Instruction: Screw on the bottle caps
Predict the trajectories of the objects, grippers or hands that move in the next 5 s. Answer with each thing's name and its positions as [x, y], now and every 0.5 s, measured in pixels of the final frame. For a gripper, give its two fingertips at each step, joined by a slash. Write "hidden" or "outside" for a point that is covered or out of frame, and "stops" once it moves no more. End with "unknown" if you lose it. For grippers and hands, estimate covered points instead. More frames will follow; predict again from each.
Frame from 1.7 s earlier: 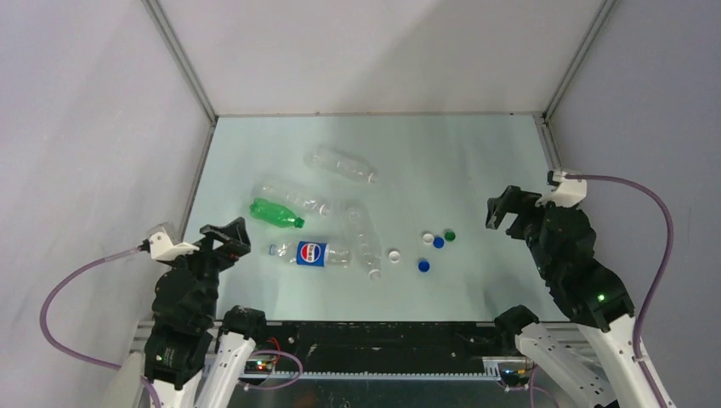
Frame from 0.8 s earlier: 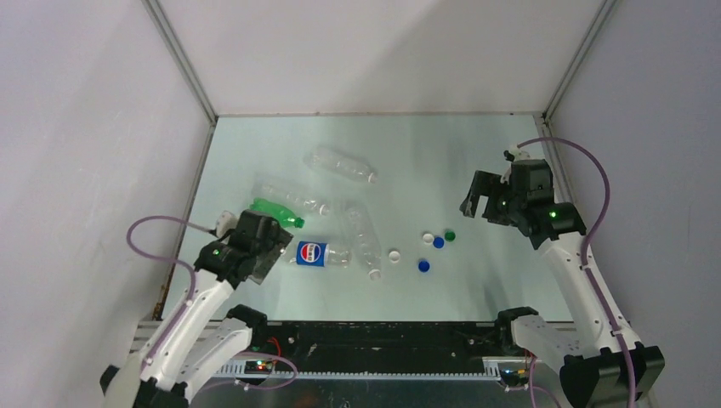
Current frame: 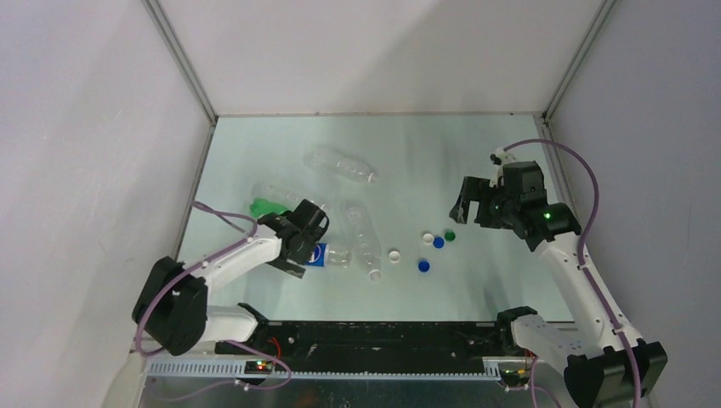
Pepsi-labelled bottle: [312, 254] [311, 254] [308, 253] [297, 247] [296, 238] [301, 232] [306, 228] [309, 233] stops
robot's left gripper: [303, 268]/[316, 240] [307, 267]/[319, 241] [304, 268]/[312, 248] [289, 250]/[301, 236] [272, 227]/[290, 224] [283, 216]/[300, 225] [301, 224]/[314, 238] [306, 227]/[317, 242] stops
robot's right gripper: [452, 213]/[484, 217] [449, 216]/[481, 219] [449, 218]/[480, 225] [434, 243]/[465, 243] [425, 241]/[455, 244] [434, 235]/[456, 242] [437, 237]/[451, 244] [435, 237]/[448, 245] [439, 240]/[451, 246] [447, 246]/[456, 254] [446, 235]/[464, 243]

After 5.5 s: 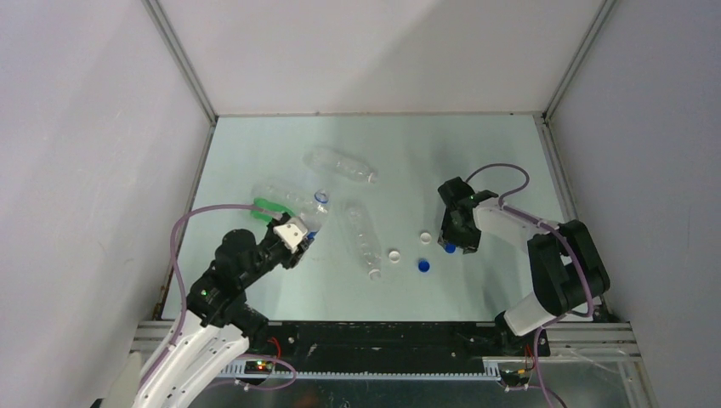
Pepsi-labelled bottle: [308, 228] [310, 230] [317, 232] [328, 229] [342, 220] [351, 228] [355, 234] stops
blue bottle cap: [449, 247] [449, 247] [448, 246] [438, 234] [416, 212] [415, 216] [408, 224] [402, 228] [400, 228] stops
robot's left gripper: [301, 224]/[313, 237] [302, 229]/[313, 244] [312, 231]/[320, 247] [323, 233]/[328, 250] [343, 216]/[344, 235] [351, 226]/[348, 244] [357, 231]/[353, 248] [359, 232]/[354, 250] [358, 235]/[353, 252] [357, 235]/[354, 253] [357, 228]/[357, 245]
robot's right gripper: [446, 246]/[464, 251] [445, 246]/[461, 250] [447, 246]/[456, 247] [432, 227]/[441, 226] [413, 215]/[418, 207] [414, 220]/[414, 208] [405, 231]/[403, 219] [403, 233]/[400, 221] [401, 236]/[398, 224] [398, 236]/[395, 224] [394, 229]/[394, 218]

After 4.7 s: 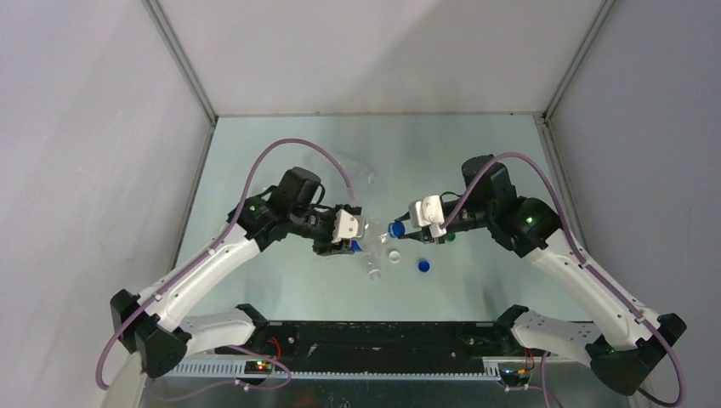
blue bottle cap: [397, 229] [396, 223] [395, 216] [395, 210] [395, 215] [399, 221] [401, 226] [401, 224] [400, 221] [400, 219] [402, 225]
robot's left gripper: [358, 234]/[355, 252] [357, 223]/[358, 240] [356, 216]/[359, 231] [352, 215]/[355, 229] [356, 221]/[358, 235] [361, 228]/[361, 243] [363, 233]/[361, 249] [364, 234]/[362, 249] [363, 231]/[362, 246] [353, 210]/[355, 223] [356, 213]/[356, 227]
robot's right gripper: [397, 235]/[394, 223] [393, 224]/[395, 214] [392, 209]/[399, 211] [391, 205]/[398, 211] [396, 195]/[418, 187] [413, 233]/[421, 194] [408, 241]/[407, 213] [405, 237]/[404, 217] [402, 231]/[403, 219] [395, 217]/[401, 217] [408, 228]/[415, 208]

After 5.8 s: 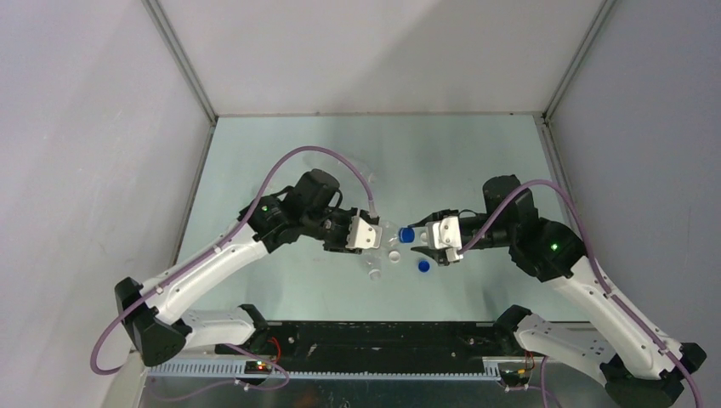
Pepsi-labelled bottle: [365, 236] [360, 234] [354, 225] [357, 226] [363, 236] [361, 231] [354, 217] [357, 218] [361, 225] [362, 227] [362, 217]
blue bottle cap: [407, 234] [400, 233] [393, 222] [395, 220] [403, 234] [401, 228] [394, 212] [396, 210] [400, 221] [402, 224] [403, 214]
robot's left gripper: [365, 232]/[363, 247] [361, 234]/[359, 248] [348, 213]/[349, 227] [354, 218]/[354, 233] [362, 231]/[359, 246] [361, 229]/[359, 244] [350, 207]/[353, 220] [355, 206]/[356, 221] [360, 224]/[359, 238] [363, 223]/[361, 238] [361, 207]/[363, 221]
robot's right gripper: [410, 247]/[408, 227] [404, 240]/[403, 231] [396, 217]/[400, 217] [412, 240]/[414, 212] [407, 244]/[404, 223] [402, 237]/[401, 226] [393, 209]/[399, 208] [403, 218]/[410, 196] [405, 233]/[404, 212] [402, 232]/[401, 219] [400, 213]/[406, 208]

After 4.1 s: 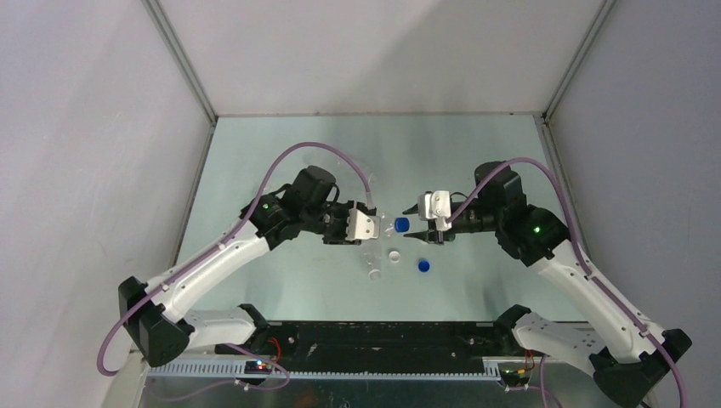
Pepsi-labelled bottle: [362, 227] [362, 227] [362, 213] [362, 223] [363, 230] [363, 230] [360, 224] [357, 212] [362, 210] [366, 208] [369, 212]
blue bottle cap: [401, 224] [402, 224] [403, 210] [403, 222] [403, 231] [403, 229] [400, 219] [398, 206] [400, 191] [400, 181] [399, 183]
robot's left gripper: [362, 223]/[360, 238] [363, 223]/[361, 237] [361, 204]/[363, 216] [357, 212]/[357, 226] [363, 225]/[361, 239] [365, 228]/[362, 242] [357, 215]/[358, 229] [352, 203]/[355, 215] [364, 203]/[369, 216] [372, 201]/[379, 214] [370, 206]/[378, 220]
robot's right gripper: [404, 234]/[402, 214] [402, 230]/[401, 219] [402, 209]/[408, 207] [410, 214]/[416, 198] [409, 239]/[406, 220] [405, 239]/[403, 225] [399, 221]/[404, 214] [398, 212]/[406, 209] [394, 197]/[407, 185] [392, 183]/[401, 177] [390, 187]/[398, 181]

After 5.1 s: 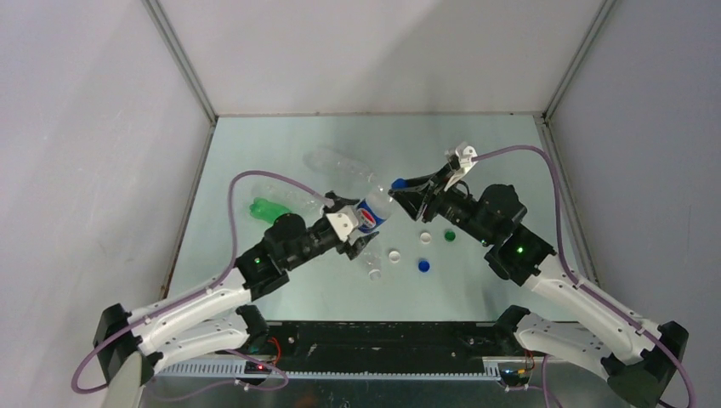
Pepsi-labelled bottle: [370, 213] [447, 173] [489, 166] [494, 170] stops
blue bottle cap: [399, 185] [470, 149] [507, 138] stops
clear plastic bottle: [364, 240] [364, 240] [364, 240] [364, 240] [364, 240] [364, 240] [364, 240] [364, 240] [364, 240] [372, 233] [379, 224]
robot's left gripper: [361, 202]/[378, 230] [328, 232]/[353, 248] [326, 242]/[353, 250] [321, 234]/[351, 242] [318, 231]/[349, 239] [316, 230]/[347, 239] [313, 228]/[344, 236] [322, 223]/[348, 245] [345, 231]/[349, 264] [370, 218]/[367, 250] [376, 223]/[375, 251]
robot's right gripper: [392, 188]/[400, 181] [459, 148]/[470, 144] [504, 141]/[515, 141] [503, 142]/[514, 141] [501, 143]/[515, 142] [498, 147]/[517, 146] [506, 147]/[531, 146] [487, 186]/[521, 184] [462, 223]/[491, 216] [456, 243]/[485, 229] [457, 237]/[487, 227]

